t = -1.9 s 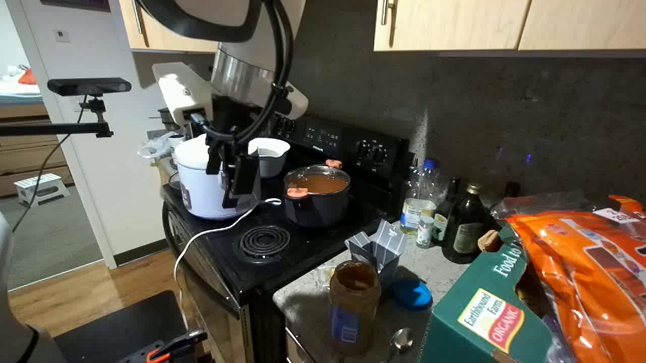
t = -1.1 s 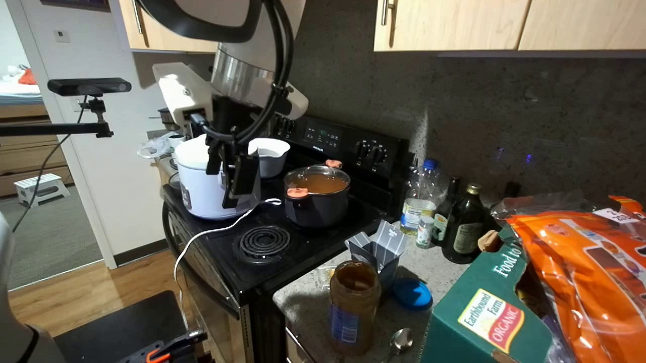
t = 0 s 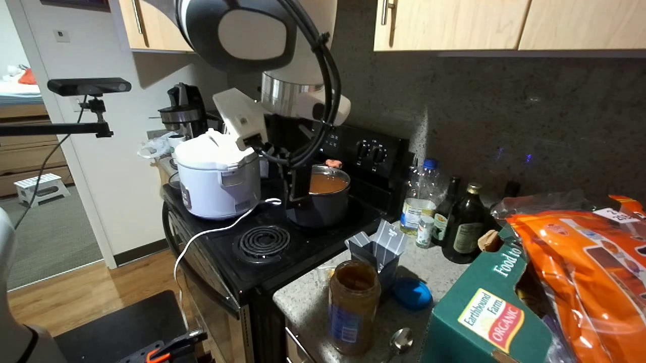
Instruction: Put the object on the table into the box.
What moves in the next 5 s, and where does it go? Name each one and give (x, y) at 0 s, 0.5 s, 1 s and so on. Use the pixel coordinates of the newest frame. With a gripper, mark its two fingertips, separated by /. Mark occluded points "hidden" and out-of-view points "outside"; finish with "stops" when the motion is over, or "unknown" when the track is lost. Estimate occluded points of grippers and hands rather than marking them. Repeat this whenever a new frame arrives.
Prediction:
gripper: (292, 205)/(274, 178) (296, 206)/(279, 178) (304, 213)/(291, 184) (308, 207)/(301, 182) (313, 216)/(311, 193) (315, 231)/(314, 208) (309, 238)/(308, 214) (306, 245)/(305, 221) (299, 271)/(299, 247) (313, 276)/(316, 252) (319, 284)/(323, 261)

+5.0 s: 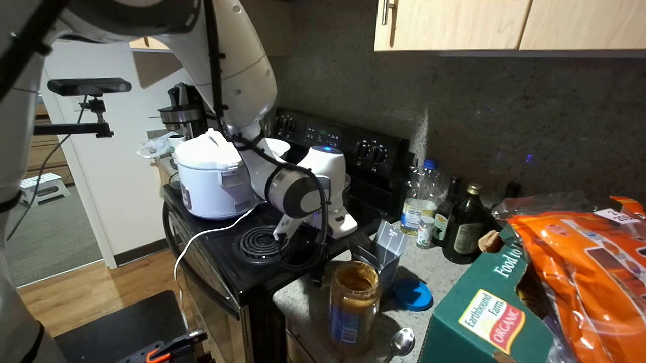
gripper: (319, 284)/(323, 261) (314, 285)/(318, 263) (316, 294)/(321, 272) (324, 291)/(327, 273) (330, 282)/(331, 276) (331, 271)/(332, 271) (344, 249)/(344, 249) (353, 229)/(353, 229) (341, 219)/(341, 219) (320, 239)/(321, 232) (319, 254)/(320, 239)

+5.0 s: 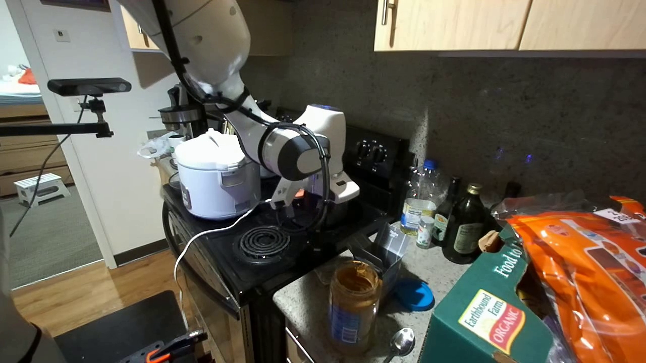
clear plastic wrapper: (331, 273) (331, 273) (331, 273) (331, 273) (332, 274) (332, 274) (334, 274) (337, 265) (342, 249) (349, 226) (357, 205)
gripper: (319, 254)/(320, 239) (314, 264)/(315, 247) (313, 275)/(314, 257) (315, 283)/(315, 265) (324, 286)/(322, 266) (326, 288)/(323, 268) (326, 281)/(325, 276) (326, 275)/(326, 273) (329, 254)/(329, 253) (341, 238)/(341, 237) (349, 211)/(348, 210)

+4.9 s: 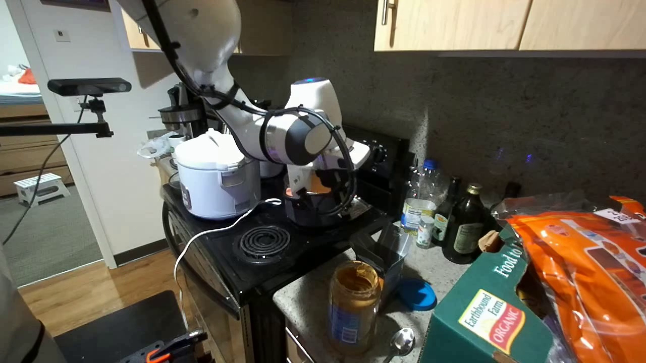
clear plastic wrapper: (354, 207) (364, 203) (370, 220) (372, 230) (375, 231) (378, 225) (386, 225) (391, 233) (390, 244) stops
gripper: (347, 217)/(347, 216) (357, 212)/(356, 211) (362, 230)/(361, 229) (359, 246)/(359, 244) (363, 240)/(363, 238) (366, 234)/(366, 233) (373, 232)/(373, 231) (379, 239)/(379, 238) (379, 248)/(379, 246) (378, 250)/(380, 241) (382, 238)/(386, 217)

